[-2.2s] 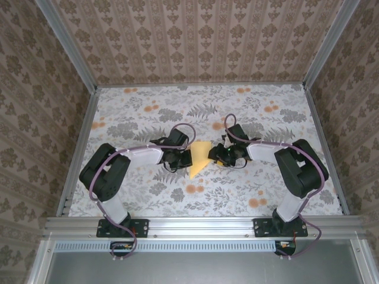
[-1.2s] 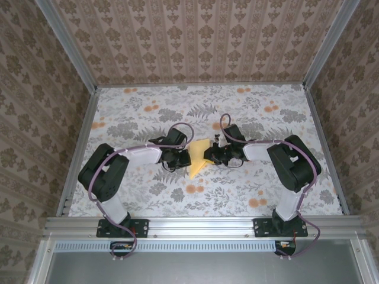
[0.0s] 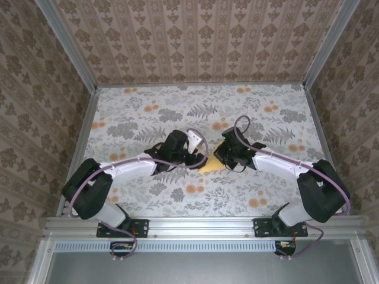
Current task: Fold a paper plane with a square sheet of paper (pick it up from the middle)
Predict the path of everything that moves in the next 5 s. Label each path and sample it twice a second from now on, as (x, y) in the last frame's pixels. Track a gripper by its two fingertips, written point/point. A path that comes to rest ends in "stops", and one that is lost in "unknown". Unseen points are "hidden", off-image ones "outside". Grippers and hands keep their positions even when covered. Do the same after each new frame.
robot's left gripper: (197, 151)/(206, 158) (201, 157)/(208, 165) (205, 161)/(209, 167) (206, 162)/(209, 166) (207, 164)/(207, 165) (208, 165)/(208, 165) (208, 166)/(209, 167) (208, 165)/(210, 167) (208, 163)/(210, 164) (208, 165)/(210, 166) (203, 155)/(207, 155)
robot's right gripper: (216, 156)/(216, 156) (216, 158)/(217, 159) (217, 158)/(217, 159) (216, 157)/(217, 158) (218, 146)/(225, 154) (218, 156)/(224, 161) (215, 156)/(221, 161) (214, 157)/(221, 162) (214, 158)/(221, 162) (215, 158)/(222, 163) (217, 160)/(225, 165)

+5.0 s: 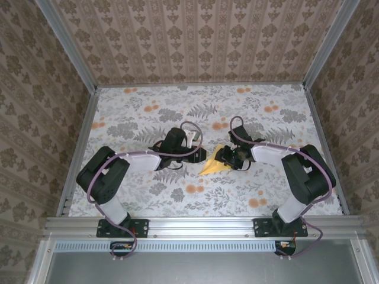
yellow sheet of paper: (216, 161) (216, 162) (216, 162) (216, 161) (215, 158) (215, 155) (216, 156) (215, 156) (216, 156) (216, 155) (213, 153)
robot's left gripper: (203, 155)/(207, 155) (205, 161)/(208, 161) (210, 163)/(211, 163) (207, 166)/(208, 166) (207, 165)/(209, 165) (205, 162)/(208, 162) (200, 164)/(204, 165) (202, 161)/(207, 164) (201, 160)/(205, 163) (203, 160)/(207, 163) (202, 158)/(202, 158)
robot's right gripper: (217, 160)/(225, 165) (214, 159)/(225, 165) (213, 158)/(225, 165) (214, 159)/(224, 164) (214, 158)/(225, 164) (213, 154)/(222, 159) (212, 155)/(220, 160) (211, 154)/(220, 159) (211, 153)/(220, 159) (211, 153)/(220, 159) (212, 150)/(220, 155)

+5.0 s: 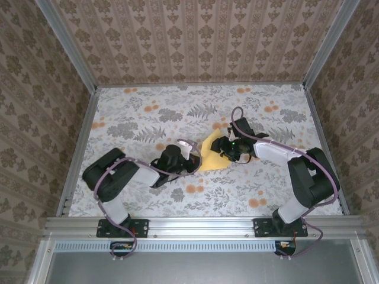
yellow sheet of paper: (213, 153) (207, 153) (208, 159) stops
robot's left gripper: (202, 158)/(202, 158) (193, 160)/(194, 160) (199, 164)/(200, 164) (202, 164)/(202, 164) (203, 165)/(203, 165) (202, 166)/(202, 166) (201, 164)/(203, 165) (198, 160)/(201, 160) (202, 164)/(203, 164) stops
robot's right gripper: (212, 150)/(220, 155) (209, 151)/(216, 155) (207, 157)/(213, 160) (206, 155)/(213, 158) (206, 157)/(215, 161) (207, 157)/(215, 160) stops

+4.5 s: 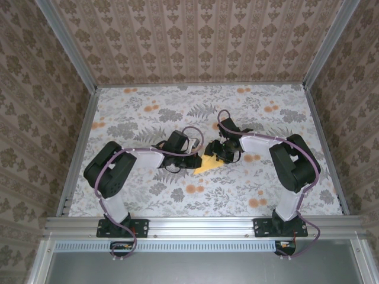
robot's right gripper: (208, 155)/(218, 160) (209, 157)/(218, 160) (210, 157)/(218, 161) (208, 158)/(219, 161) (208, 158)/(219, 161) (209, 158)/(218, 161) (209, 158)/(219, 162) (208, 156)/(218, 159) (207, 149)/(216, 153) (208, 155)/(216, 158) (209, 156)/(217, 158)

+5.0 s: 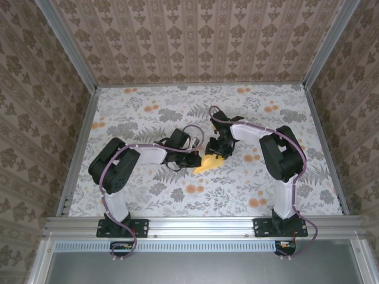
robot's right gripper: (209, 156)/(217, 158) (209, 157)/(218, 159) (209, 157)/(218, 159) (208, 156)/(218, 159) (208, 156)/(217, 158) (208, 147)/(214, 149) (204, 156)/(205, 156) (206, 157)/(206, 157) (212, 151)/(212, 151) (203, 156)/(204, 156) (210, 156)/(211, 156)

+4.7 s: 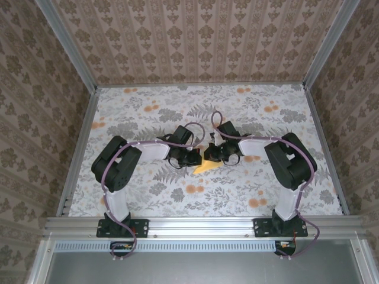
robot's right gripper: (204, 159)/(204, 159) (214, 153)/(214, 153) (223, 146)/(223, 147) (219, 140)/(219, 140) (208, 159)/(208, 159) stops

